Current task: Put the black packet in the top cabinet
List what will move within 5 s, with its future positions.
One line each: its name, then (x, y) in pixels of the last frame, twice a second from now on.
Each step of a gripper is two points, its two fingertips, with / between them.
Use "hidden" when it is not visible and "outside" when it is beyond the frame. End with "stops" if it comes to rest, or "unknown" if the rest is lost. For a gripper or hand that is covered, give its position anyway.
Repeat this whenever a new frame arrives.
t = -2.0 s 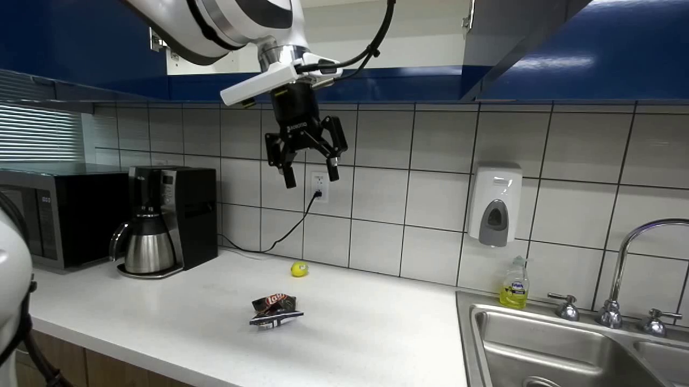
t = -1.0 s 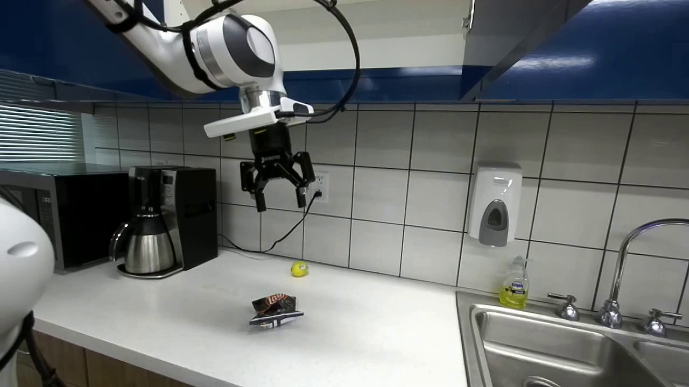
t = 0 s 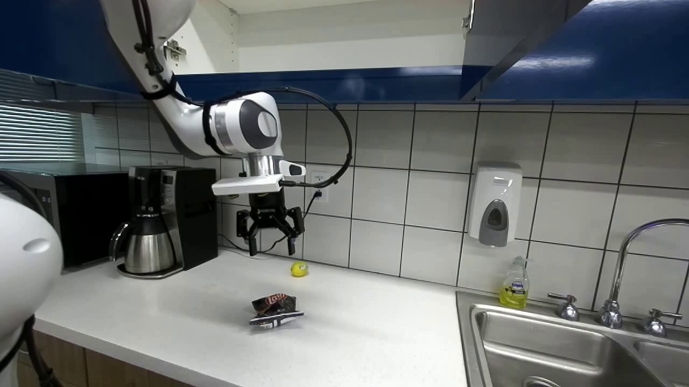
gripper: (292, 254)/(255, 255) (282, 273)/(246, 272) (282, 287)/(245, 288) (286, 298)/(251, 298) (290, 298)/(255, 298) (292, 301)/(258, 301) (294, 302)/(261, 302) (295, 302)/(263, 302) (284, 306)/(271, 306) (277, 304)/(277, 304) (280, 295)/(280, 295)

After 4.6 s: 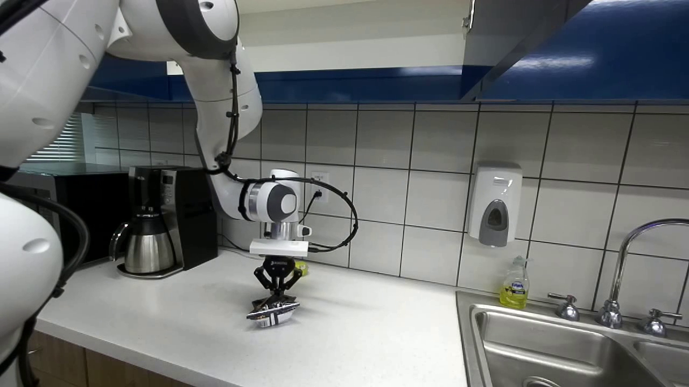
black snack packet: (272, 311) (275, 299) (270, 286) (260, 276) (255, 228) (259, 143) (263, 59) (273, 18) (297, 39) (308, 51) (314, 57)
gripper: (277, 303)/(277, 303) (281, 291)/(281, 291) (279, 275)/(279, 275) (267, 273)/(267, 273) (265, 232)/(265, 232) (269, 137)/(268, 138) (270, 45)/(270, 45) (280, 2)/(279, 2) (303, 27)/(302, 28) (312, 42)/(312, 42) (317, 48)/(316, 48)

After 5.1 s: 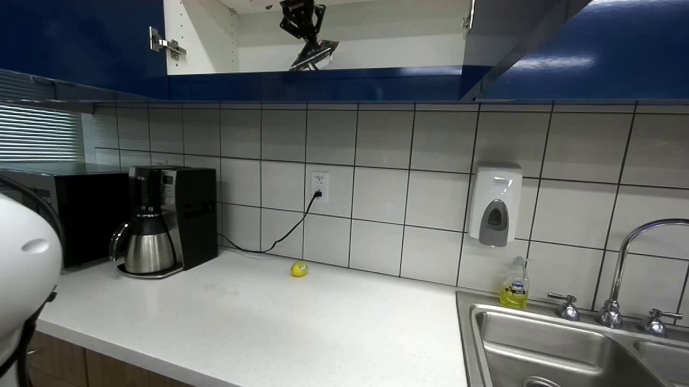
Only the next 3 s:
gripper: (317, 49)/(317, 49) (318, 64)/(318, 64) (325, 59)/(310, 63) (332, 46)/(306, 54) (329, 34)/(300, 44) (315, 24)/(283, 34) (293, 32)/(256, 39)

